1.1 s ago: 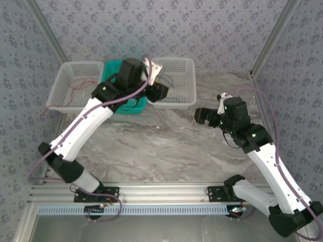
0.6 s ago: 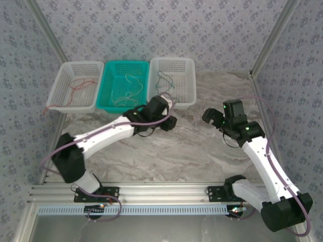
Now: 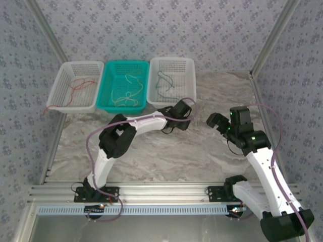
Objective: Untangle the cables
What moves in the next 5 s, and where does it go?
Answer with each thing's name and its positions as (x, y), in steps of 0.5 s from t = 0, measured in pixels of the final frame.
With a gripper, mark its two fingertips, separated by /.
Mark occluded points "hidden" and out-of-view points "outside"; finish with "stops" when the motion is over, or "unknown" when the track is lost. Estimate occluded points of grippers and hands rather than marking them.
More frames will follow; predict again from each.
thin white cable: (174, 120) (172, 121) (170, 121) (148, 113) (117, 78) (119, 70) (129, 87) (130, 89) stops
robot's left gripper: (180, 118)/(188, 122) (184, 121)/(185, 121) (183, 117)/(184, 118) (151, 73)/(151, 73) (120, 29)/(120, 29) (119, 27)/(120, 27) (125, 72)/(127, 71) (117, 69)/(127, 67) (111, 95)/(123, 94) (101, 119)/(119, 118) (93, 120)/(112, 118)
robot's right gripper: (211, 119)/(227, 130) (212, 120)/(227, 131) (210, 120)/(225, 131) (209, 120)/(224, 131) (209, 120)/(224, 131) (209, 120)/(223, 131) (208, 120)/(223, 131) (210, 120)/(225, 131) (218, 117)/(236, 122) (221, 116)/(239, 120) (218, 114)/(235, 116)

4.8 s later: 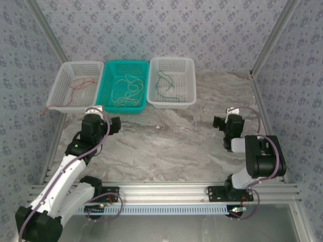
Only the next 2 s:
robot's left gripper: (96, 119)/(115, 116) (89, 120)/(108, 118) (90, 113)/(108, 111) (92, 116)/(109, 114) (92, 115)/(109, 114)

